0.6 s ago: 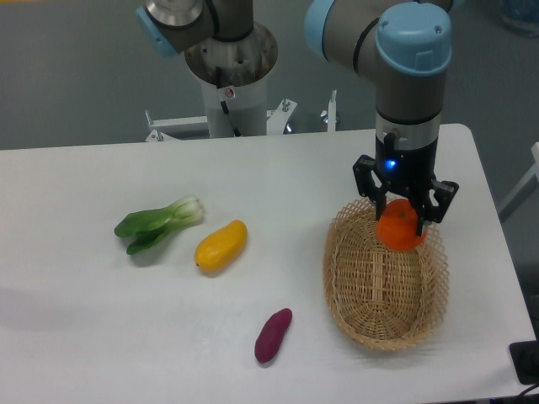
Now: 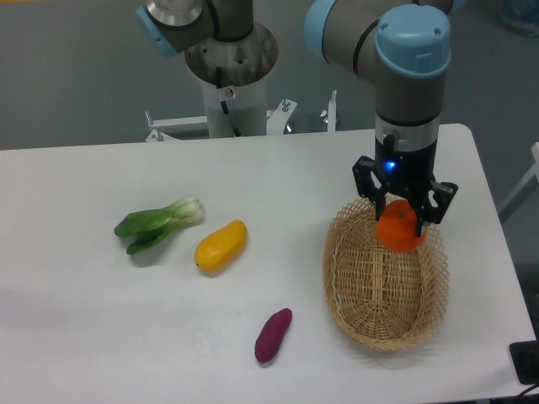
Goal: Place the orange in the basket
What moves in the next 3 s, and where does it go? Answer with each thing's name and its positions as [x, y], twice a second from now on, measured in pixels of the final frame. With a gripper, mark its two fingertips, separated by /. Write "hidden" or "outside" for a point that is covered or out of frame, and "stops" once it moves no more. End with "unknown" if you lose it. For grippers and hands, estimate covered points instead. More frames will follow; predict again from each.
orange: [401, 226] [399, 236] [397, 247] [391, 257] [376, 266] [367, 269] [366, 270]
gripper: [416, 231]/[382, 218] [407, 233]/[375, 219] [411, 243]/[380, 230] [407, 266]/[379, 253] [388, 271]/[360, 261] [382, 270]/[353, 261] [393, 271]/[348, 257]

